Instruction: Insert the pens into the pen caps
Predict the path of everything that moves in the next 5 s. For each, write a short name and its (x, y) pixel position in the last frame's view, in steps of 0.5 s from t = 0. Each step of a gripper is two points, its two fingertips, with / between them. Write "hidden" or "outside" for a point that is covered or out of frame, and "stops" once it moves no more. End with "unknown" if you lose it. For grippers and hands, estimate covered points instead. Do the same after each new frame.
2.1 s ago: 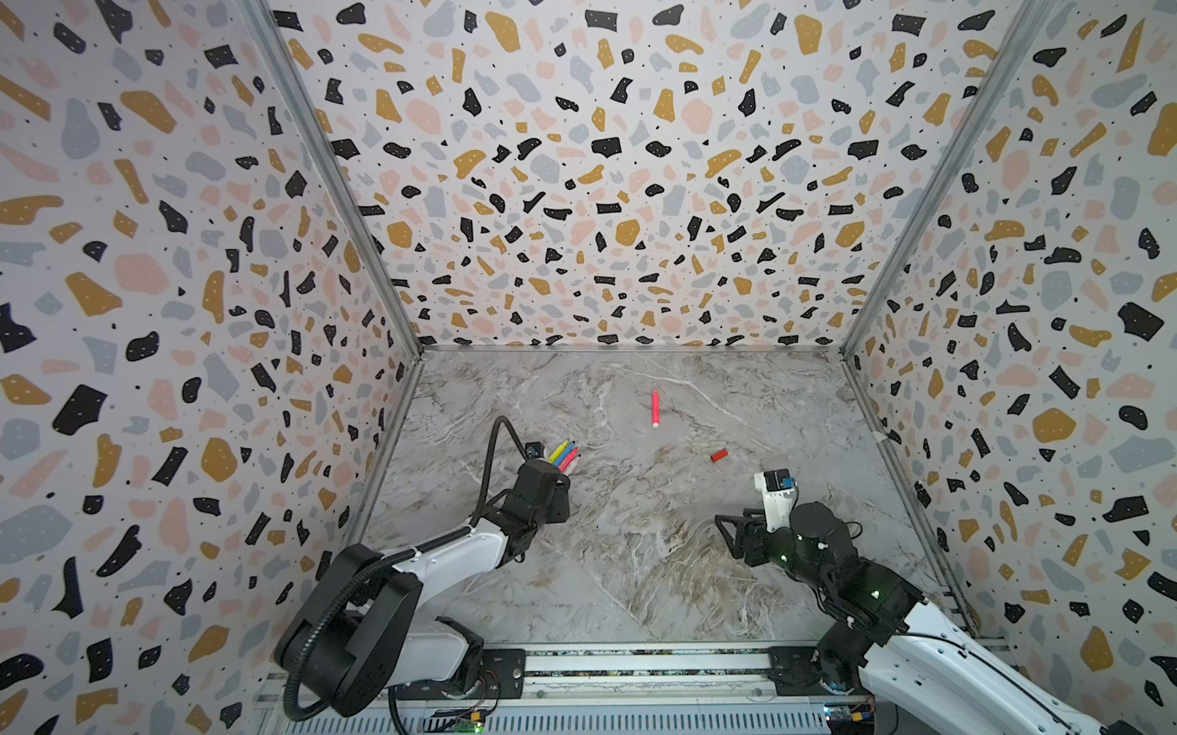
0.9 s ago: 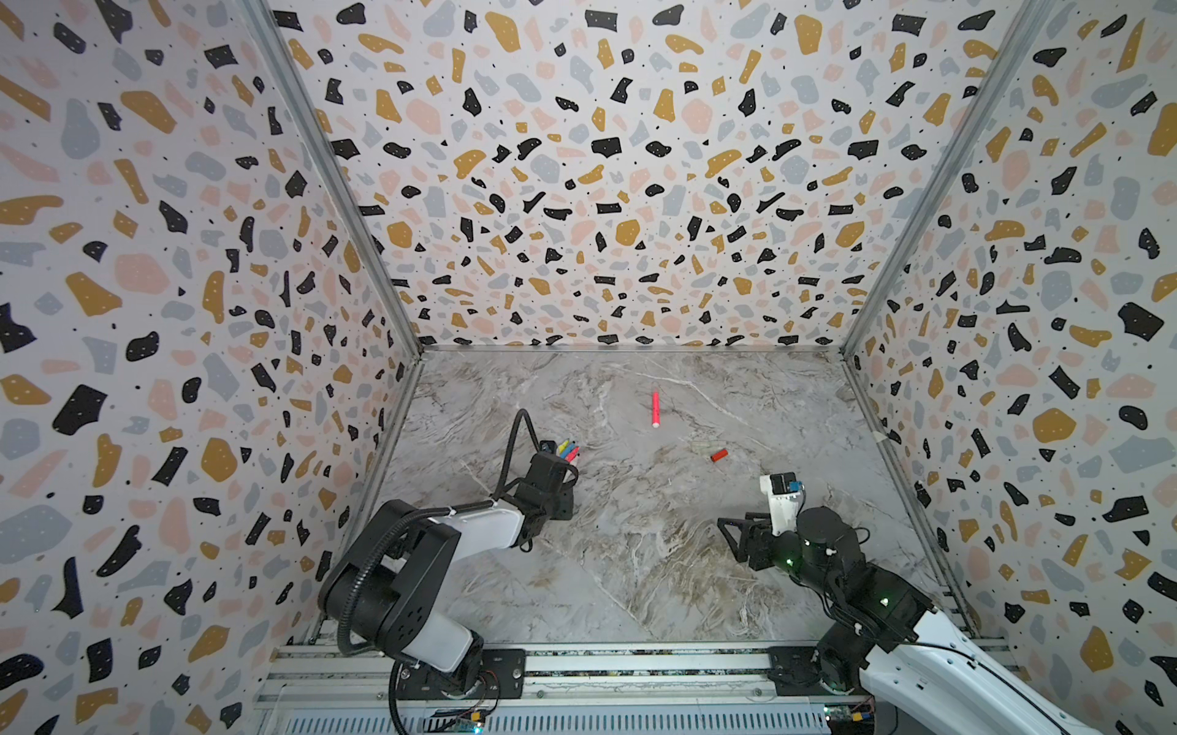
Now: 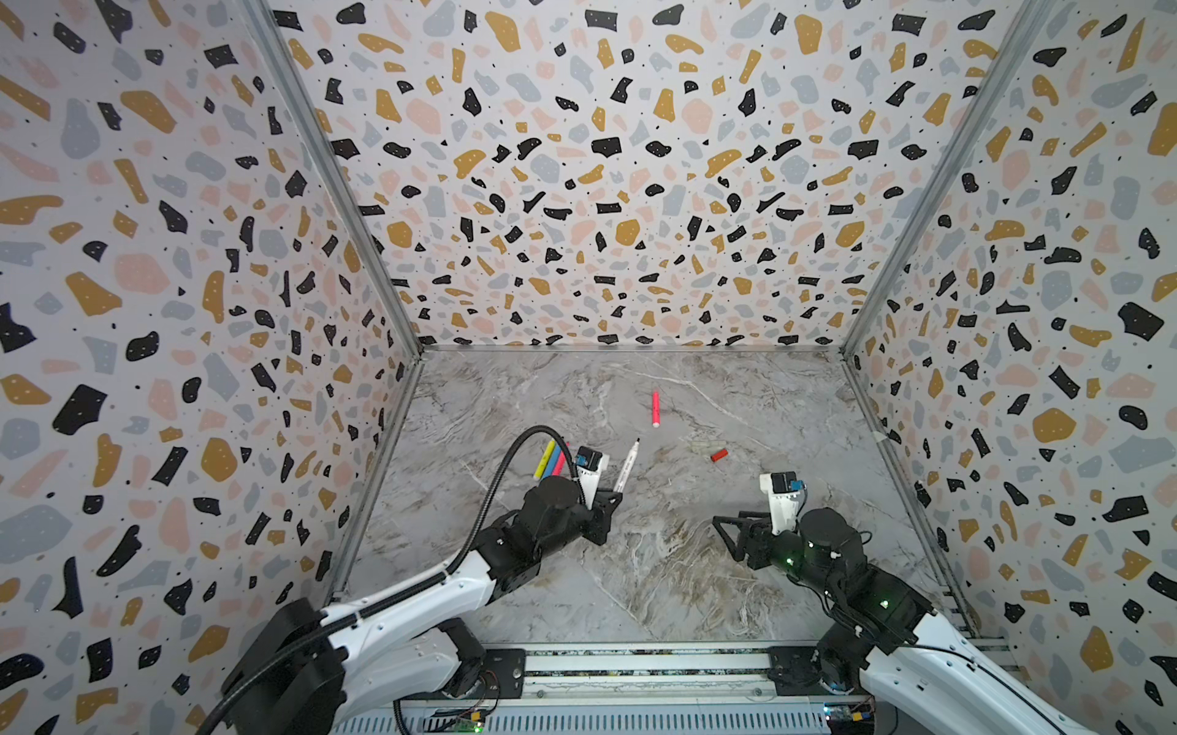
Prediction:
white pen: (627, 467) (645, 517) (656, 536) (658, 540) (658, 540) (657, 540) (657, 540) (649, 534) (634, 544) (625, 548) (616, 548)
robot's left gripper: (615, 493)/(620, 495) (632, 548)/(635, 551) (649, 566)/(652, 570) (650, 561)/(659, 572) (651, 539)/(669, 559) (653, 543)/(667, 559) (660, 548)/(664, 553) (655, 547)/(659, 551) (634, 571)/(638, 574) (629, 568)/(633, 571) (621, 568)/(625, 571)
robot's right gripper: (713, 521)/(735, 517) (686, 529)/(692, 515) (663, 528)/(664, 521) (662, 525)/(663, 522) (661, 521)/(664, 517) (656, 530)/(659, 526) (657, 528)/(659, 524) (665, 530)/(674, 512) (724, 474)/(749, 483) (706, 424)/(729, 428) (711, 435)/(727, 438)

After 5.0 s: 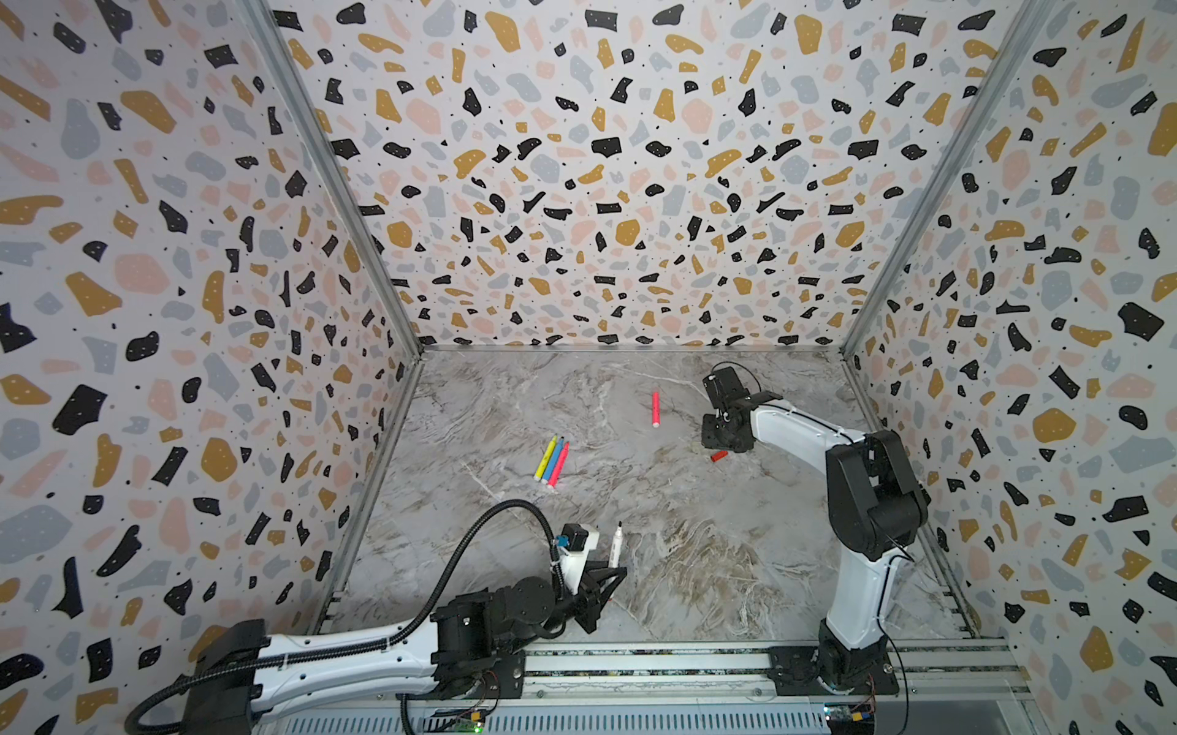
white pen: (616, 548) (614, 549) (614, 549) (612, 549) (612, 549) (618, 550) (624, 551) (636, 555) (654, 560) stops
red pen cap: (719, 454) (719, 454) (719, 454) hidden hidden hidden hidden (681, 486) (670, 499) (664, 514) (661, 526)
robot's left gripper: (621, 568)/(625, 571) (620, 570)/(623, 572) (619, 569)/(623, 572) (619, 568)/(622, 571) (619, 567)/(622, 570) (618, 567)/(622, 570) (621, 567)/(625, 570) (641, 575)/(644, 578) (660, 580)/(663, 584) stops
robot's right gripper: (711, 435)/(727, 438) (714, 440)/(729, 443) (714, 449)/(729, 451) (715, 453)/(725, 455) (710, 460)/(720, 461) (708, 463)/(713, 464) (691, 453)/(696, 453) (682, 475)/(684, 474) (667, 491)/(668, 489) (664, 505)/(664, 503) (661, 515)/(662, 512)

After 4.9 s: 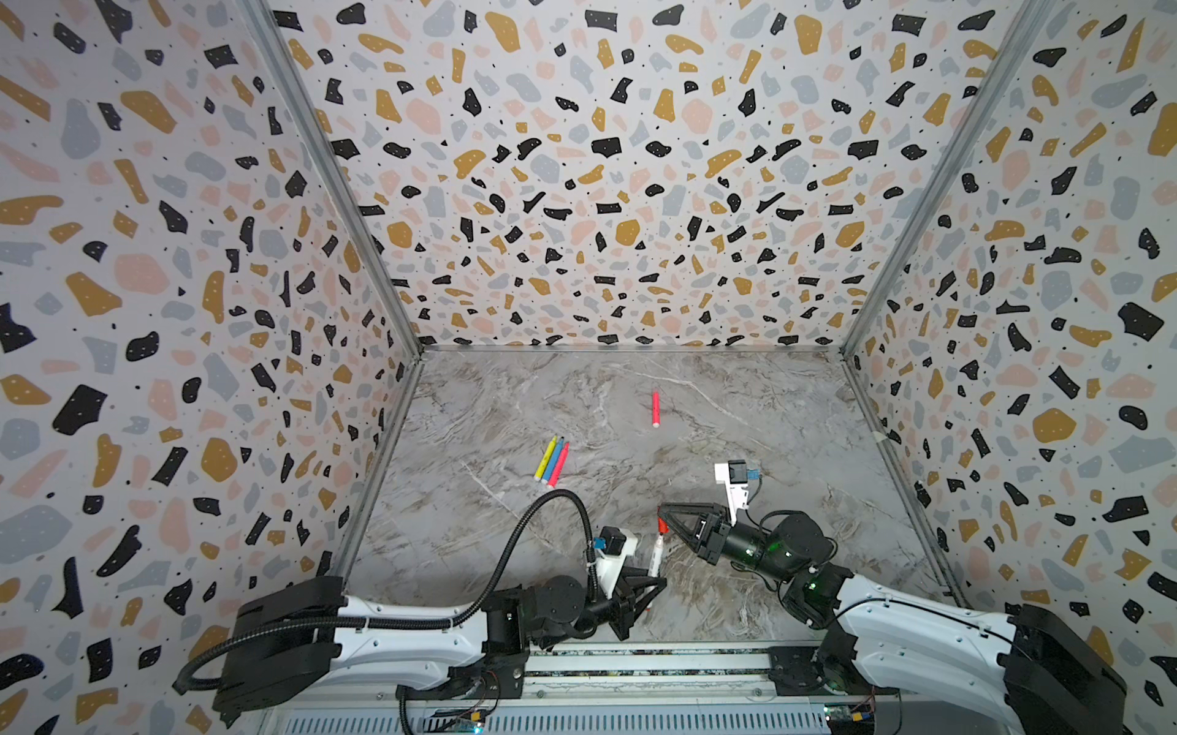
white pen: (657, 559) (655, 562) (649, 548) (649, 549) (649, 553) (649, 553) (648, 564) (644, 571) (632, 581) (626, 585) (625, 562)
red pen cap: (662, 524) (659, 536) (651, 526) (651, 527) (653, 531) (655, 531) (655, 542) (651, 549) (641, 559) (635, 563) (628, 540)
robot's left gripper: (661, 578)/(664, 581) (660, 579)/(663, 582) (655, 570)/(658, 573) (654, 571)/(657, 574) (654, 575)/(657, 579) (654, 576)/(657, 579) (651, 580)/(653, 583) (647, 586)/(650, 590) (636, 595)/(639, 598) (624, 604)/(627, 608) (635, 571)/(638, 574)
robot's right gripper: (662, 511)/(663, 509) (660, 526)/(660, 524) (653, 566)/(654, 551) (678, 533)/(691, 518) (646, 500)/(664, 486) (632, 514)/(643, 504) (632, 535)/(635, 532) (630, 541)/(633, 538) (617, 554)/(621, 552) (608, 564)/(612, 562) (622, 553)/(642, 537)

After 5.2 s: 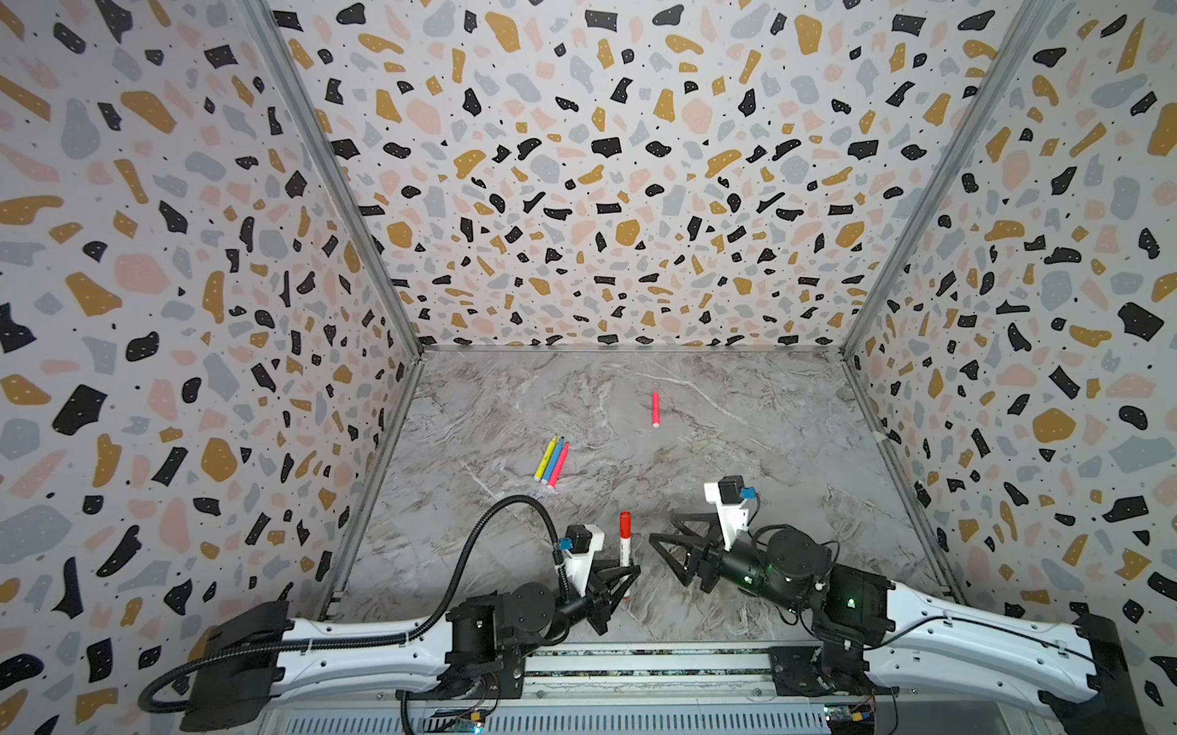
robot's right gripper: (650, 539)/(668, 522) (651, 574)/(666, 557) (625, 561)/(637, 542) (624, 555)/(628, 550) (630, 554)/(633, 550) (628, 560)/(632, 555) (618, 567)/(632, 548) (618, 501)/(637, 483) (596, 517)/(609, 503) (600, 508)/(613, 498) (607, 525)/(611, 521)

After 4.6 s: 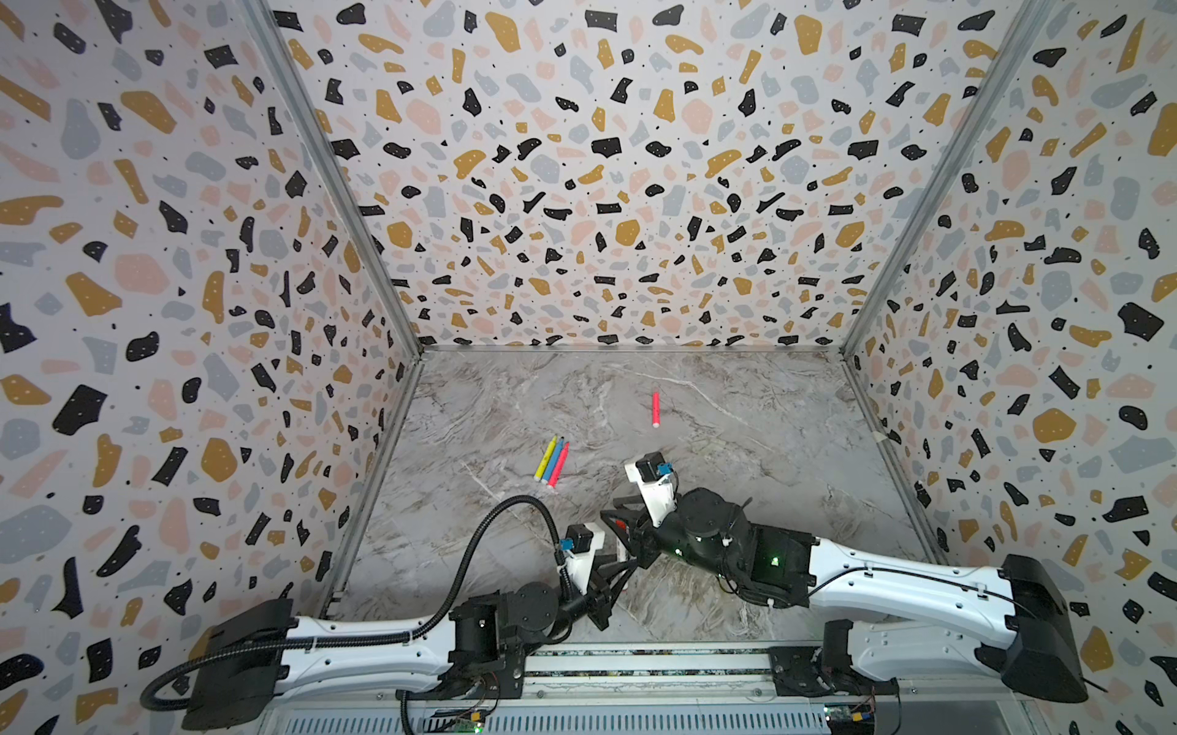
white pen: (622, 546) (626, 546) (630, 546) (635, 546) (631, 545) (627, 543) (620, 537) (618, 521) (632, 474) (631, 419) (634, 403)
red pen cap: (620, 526) (625, 526) (631, 527) (636, 527) (633, 526) (629, 525) (620, 517) (620, 496) (635, 442) (629, 391) (629, 378)
robot's left gripper: (631, 558)/(635, 562) (625, 570)/(629, 574) (629, 573)/(633, 577) (641, 567)/(644, 570) (642, 566)/(646, 569) (635, 563)/(639, 566) (627, 560)/(631, 563) (612, 550)/(629, 562) (597, 548)/(617, 560) (593, 550)/(613, 561) (587, 547)/(608, 558)
robot's right gripper: (601, 511)/(612, 502) (607, 529)/(612, 526) (613, 531)/(621, 526) (643, 541)/(658, 527) (628, 558)/(638, 548) (618, 555)/(621, 551) (611, 550)/(615, 546) (607, 531)/(611, 528) (631, 462)/(635, 461) (624, 411)/(629, 411) (631, 396)/(636, 396)

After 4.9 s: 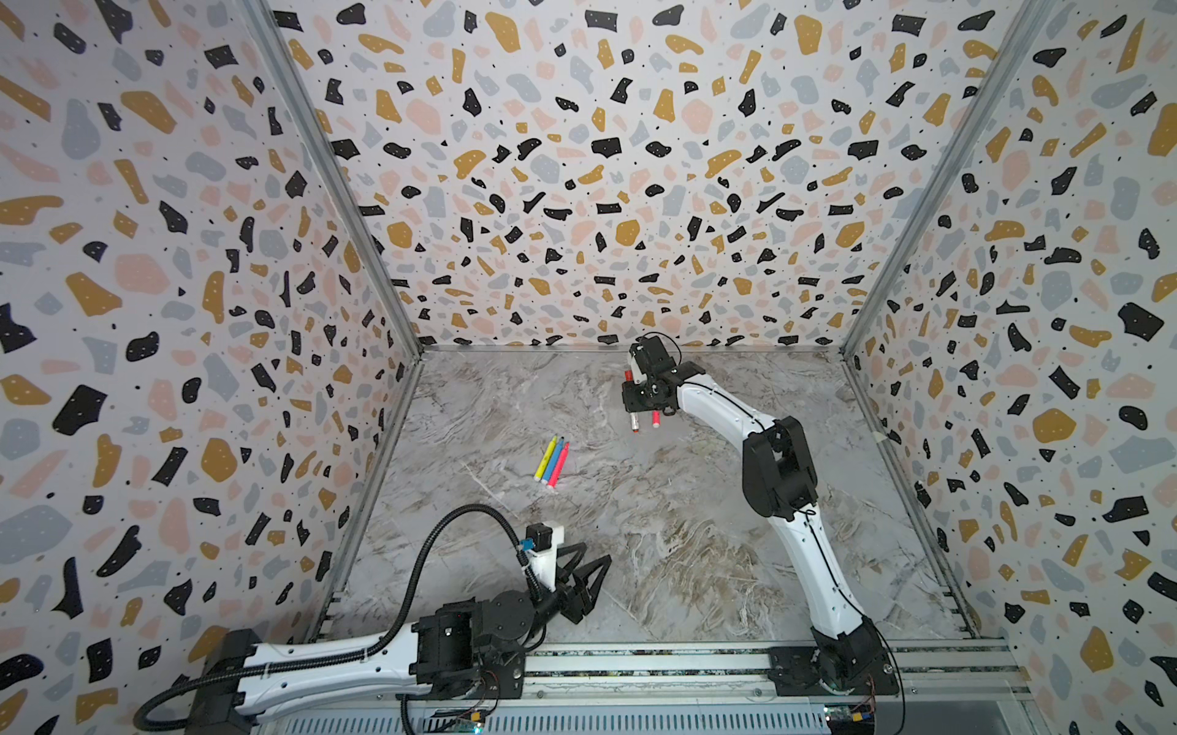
robot's left gripper: (587, 548)/(608, 558) (585, 546)/(606, 556) (585, 545)/(608, 556) (588, 519)/(618, 527) (578, 507)/(610, 511) (568, 480)/(600, 480) (550, 468)/(580, 466) (538, 470)/(566, 466) (552, 469)/(578, 468) (555, 460)/(579, 459) (557, 458)/(581, 458)
robot's right gripper: (628, 397)/(633, 397) (635, 395)/(648, 394) (643, 375)/(661, 374) (678, 444)/(700, 441) (696, 500)/(720, 495) (690, 492)/(718, 487) (693, 474)/(719, 470) (693, 483)/(719, 480) stops

